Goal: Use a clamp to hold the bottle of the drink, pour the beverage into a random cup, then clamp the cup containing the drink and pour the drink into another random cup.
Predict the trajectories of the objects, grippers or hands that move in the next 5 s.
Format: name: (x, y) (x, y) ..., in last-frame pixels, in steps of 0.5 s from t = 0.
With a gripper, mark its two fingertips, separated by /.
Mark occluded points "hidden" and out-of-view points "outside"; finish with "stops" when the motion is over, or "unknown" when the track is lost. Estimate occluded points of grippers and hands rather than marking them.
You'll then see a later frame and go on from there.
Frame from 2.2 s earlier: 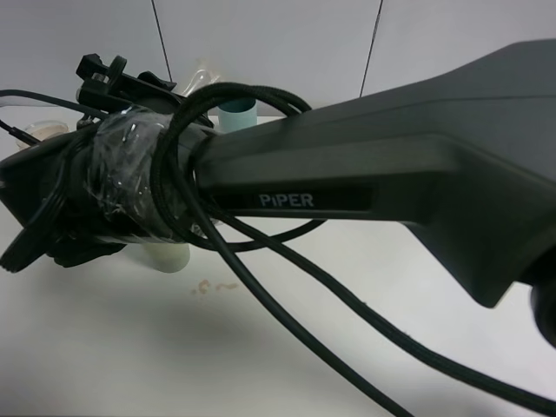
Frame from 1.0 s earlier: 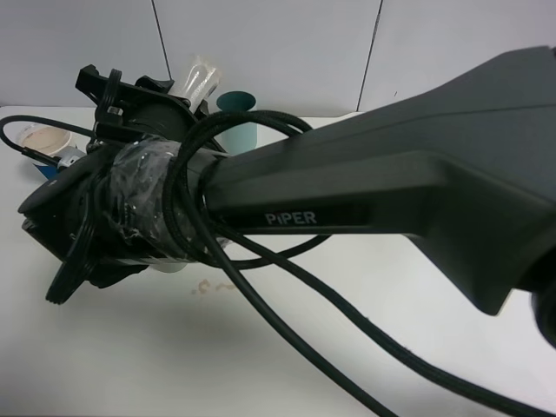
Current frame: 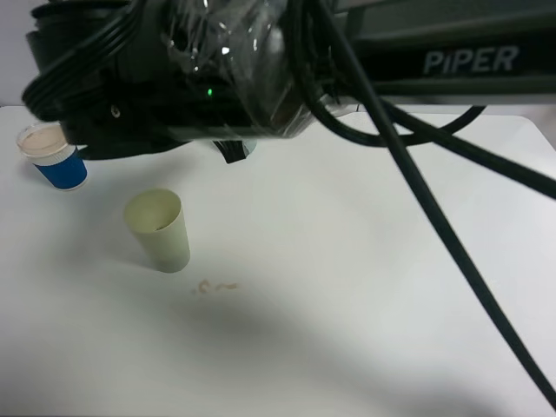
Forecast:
clear plastic drink bottle: hidden (235, 94) (230, 105) (232, 142) (242, 137) (247, 145) (276, 156) (307, 166) (322, 160) (334, 153) (346, 147)
right gripper: (228, 130)/(208, 91) (238, 122)/(232, 81) (228, 130)/(238, 89) (223, 162)/(243, 125) (229, 157)/(254, 124) (233, 168)/(260, 138) (265, 182)/(289, 152) (299, 196)/(318, 166) (312, 186)/(333, 162) (321, 175)/(347, 156) (330, 166)/(359, 152)

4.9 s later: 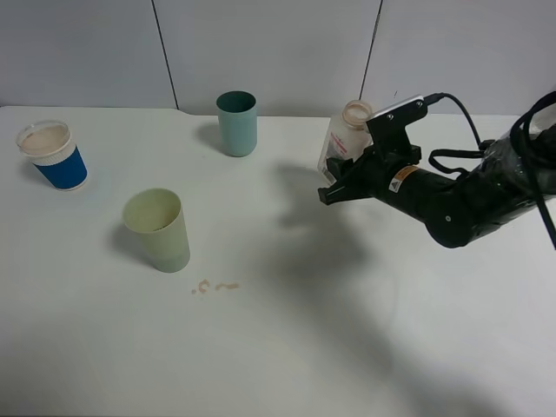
clear plastic drink bottle: (345, 146) (350, 155) (355, 159) (361, 155) (367, 153) (371, 158) (372, 161) (372, 163) stops
right gripper: (329, 165)/(359, 151) (334, 174)/(363, 159) (338, 179)/(367, 164) (342, 172)/(373, 159) (348, 168)/(380, 157) (351, 173)/(382, 162) (353, 176)/(381, 165) (351, 178)/(380, 165) (347, 179)/(370, 162) (343, 173)/(353, 157) (345, 156)/(350, 145)

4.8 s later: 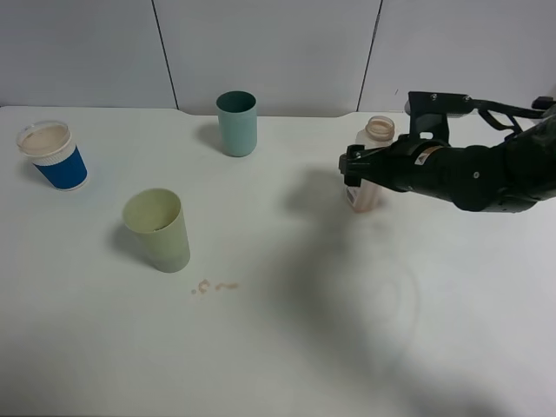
right gripper: (342, 168)/(348, 155) (348, 138)/(353, 130) (364, 102)/(367, 95) (416, 106)/(418, 98) (468, 110)/(469, 101) outside outside outside outside outside outside

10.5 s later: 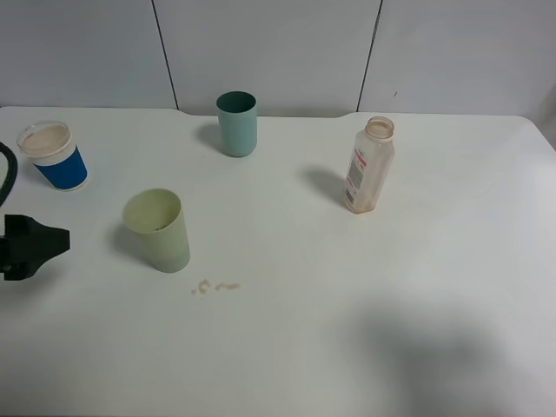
left gripper: (69, 242)/(69, 235) (91, 265)/(90, 258) (113, 281)/(113, 274) (130, 285)/(117, 274) (152, 278)/(110, 258) (172, 270)/(115, 244) (170, 258)/(113, 234) (171, 283)/(116, 254) (183, 274)/(127, 244) (197, 260)/(140, 230) (206, 250)/(148, 220)

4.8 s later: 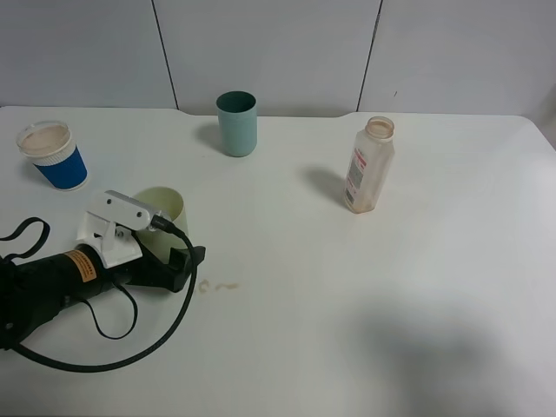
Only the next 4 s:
pale green cup: (161, 228) (166, 223) (167, 221) (161, 214) (135, 207) (109, 199) (47, 187) hidden hidden
left gripper: (204, 253)/(146, 222) (205, 248)/(149, 219) (199, 249)/(149, 221) (195, 242)/(144, 215) (172, 233)/(119, 211) (149, 225)/(94, 206) (91, 212)/(37, 195) (43, 195)/(5, 181) (12, 175)/(0, 163)

